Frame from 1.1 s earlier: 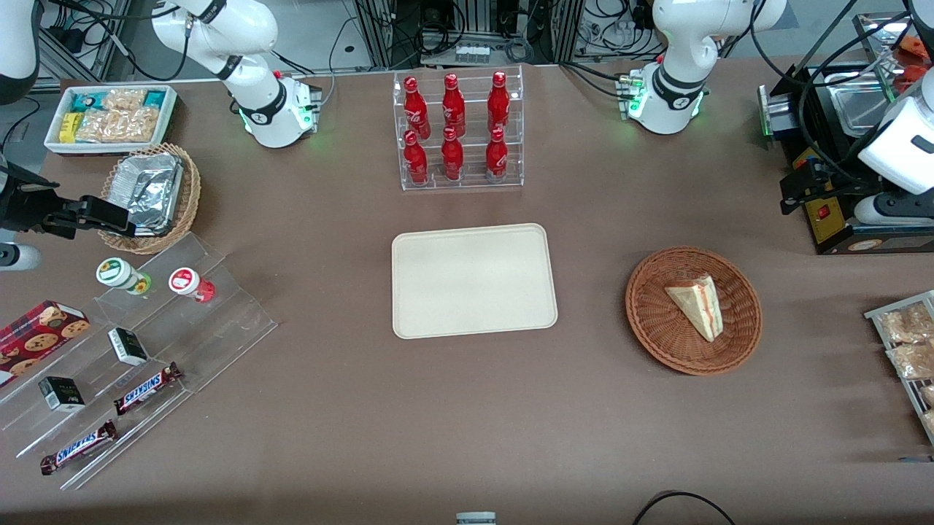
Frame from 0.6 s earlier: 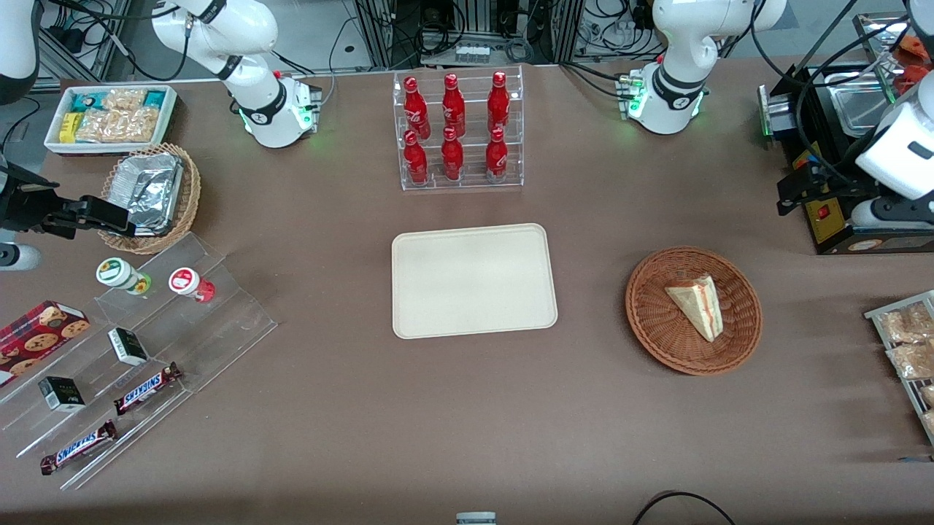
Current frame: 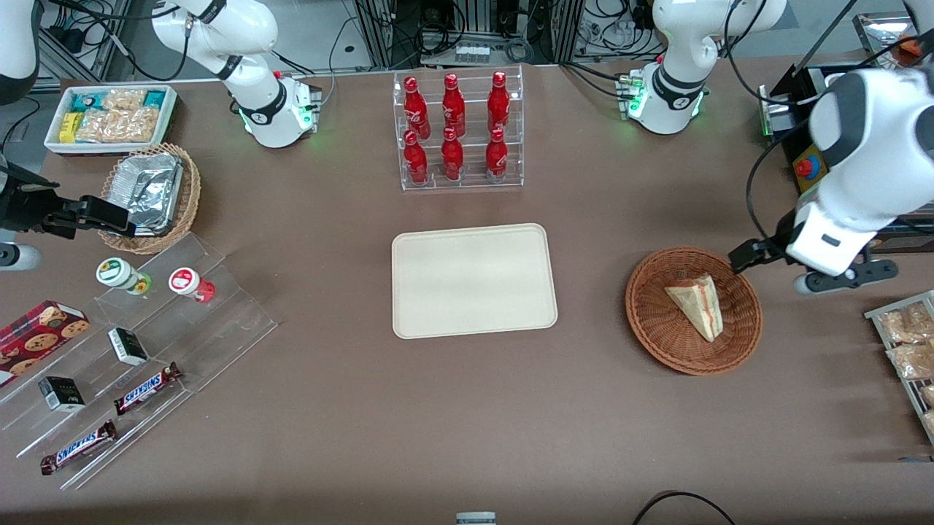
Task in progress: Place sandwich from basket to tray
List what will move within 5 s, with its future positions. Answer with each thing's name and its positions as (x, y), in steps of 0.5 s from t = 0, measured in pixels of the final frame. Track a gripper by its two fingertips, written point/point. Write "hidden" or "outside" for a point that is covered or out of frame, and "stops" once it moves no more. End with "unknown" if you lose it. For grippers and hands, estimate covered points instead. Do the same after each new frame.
wrapped triangular sandwich: (699, 306) (699, 306) (699, 306) (699, 306) (701, 306) (697, 305) (639, 303) (554, 301) (495, 295) (480, 285) (470, 279)
gripper: (735, 270)/(783, 260) (707, 287)/(742, 268) (692, 296)/(726, 278) (684, 302)/(716, 284) (689, 300)/(703, 293) (698, 291)/(709, 286) (649, 290)/(661, 286) (537, 281)/(550, 279) (486, 282)/(498, 280) (474, 272)/(484, 271) (464, 265)/(477, 264)

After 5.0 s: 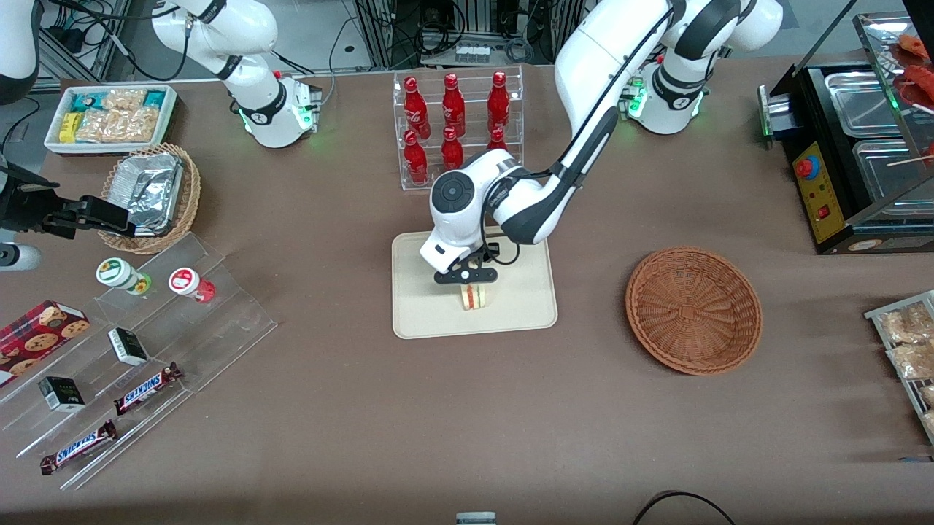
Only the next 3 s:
gripper: (465, 266)/(476, 265) (455, 268)/(491, 265) (488, 262)/(533, 252) (575, 247)/(626, 235) (683, 234)/(740, 228) (709, 235)/(766, 230) (748, 228)/(805, 223)

